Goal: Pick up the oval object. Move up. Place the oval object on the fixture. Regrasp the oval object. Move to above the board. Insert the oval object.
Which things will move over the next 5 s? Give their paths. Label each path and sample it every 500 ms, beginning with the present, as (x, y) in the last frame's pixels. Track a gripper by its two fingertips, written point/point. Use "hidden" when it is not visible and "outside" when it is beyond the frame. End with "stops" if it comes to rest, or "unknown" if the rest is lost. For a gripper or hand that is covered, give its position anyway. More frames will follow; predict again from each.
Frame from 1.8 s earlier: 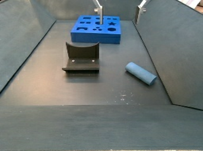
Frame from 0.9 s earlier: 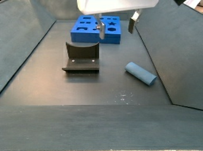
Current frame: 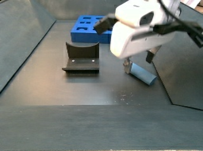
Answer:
light blue oval peg: (141, 73) (141, 73) (140, 75) (139, 75) (139, 73) (140, 71) (142, 63) (144, 52) (148, 38) (151, 22) (141, 10)
gripper: (128, 71)/(147, 63) (129, 80)/(147, 72) (129, 80)/(146, 72) (134, 78)/(141, 74) (134, 76)/(141, 73) (135, 74)/(143, 70) (137, 66)/(145, 62) (138, 56)/(147, 52) (142, 41)/(151, 39) (144, 25)/(154, 23) (131, 14)/(145, 12)

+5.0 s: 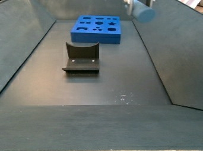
light blue oval peg: (141, 10) (128, 5) (114, 4) (98, 10) (87, 14) (82, 20) (83, 37) (83, 48) (83, 54) stops
gripper: (131, 14)/(145, 12) (118, 7)/(132, 5) (106, 5)/(119, 4) (91, 14)/(103, 13) (78, 13)/(91, 14) (76, 20)/(88, 20) (77, 40)/(87, 39) (77, 52)/(87, 52) (69, 44)/(92, 44) (66, 27)/(91, 26) (66, 6)/(92, 4)

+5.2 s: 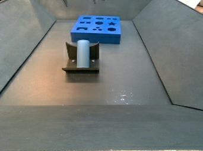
light blue oval peg: (83, 54) (83, 54) (83, 54) (83, 54) (83, 54) (83, 54) (83, 54) (83, 54) (82, 53) (77, 44) (70, 29)
gripper: (67, 4)/(93, 2) (67, 6)/(93, 3) (66, 7)/(93, 4) (66, 6)/(94, 4) (66, 4)/(95, 3) (66, 4)/(95, 3) (70, 25)/(96, 23) (72, 42)/(96, 40) (77, 51)/(91, 50) (73, 42)/(84, 41) (64, 26)/(77, 25)

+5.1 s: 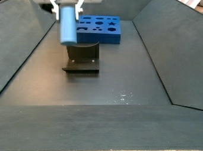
light blue oval peg: (68, 26) (61, 7) hidden hidden hidden hidden hidden hidden (101, 0) (97, 1) (94, 3)
gripper: (62, 21)/(76, 21) outside outside outside outside outside outside outside outside outside (87, 0)/(95, 1)

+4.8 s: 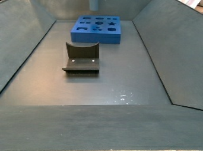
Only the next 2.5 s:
light blue oval peg: (94, 1) (95, 7) (98, 9) (97, 9) (101, 9) (100, 9)
gripper: outside (90, 5)/(96, 5) (94, 5)/(101, 5) (93, 6)/(100, 6) (97, 6)/(104, 6) (95, 6)/(102, 6)

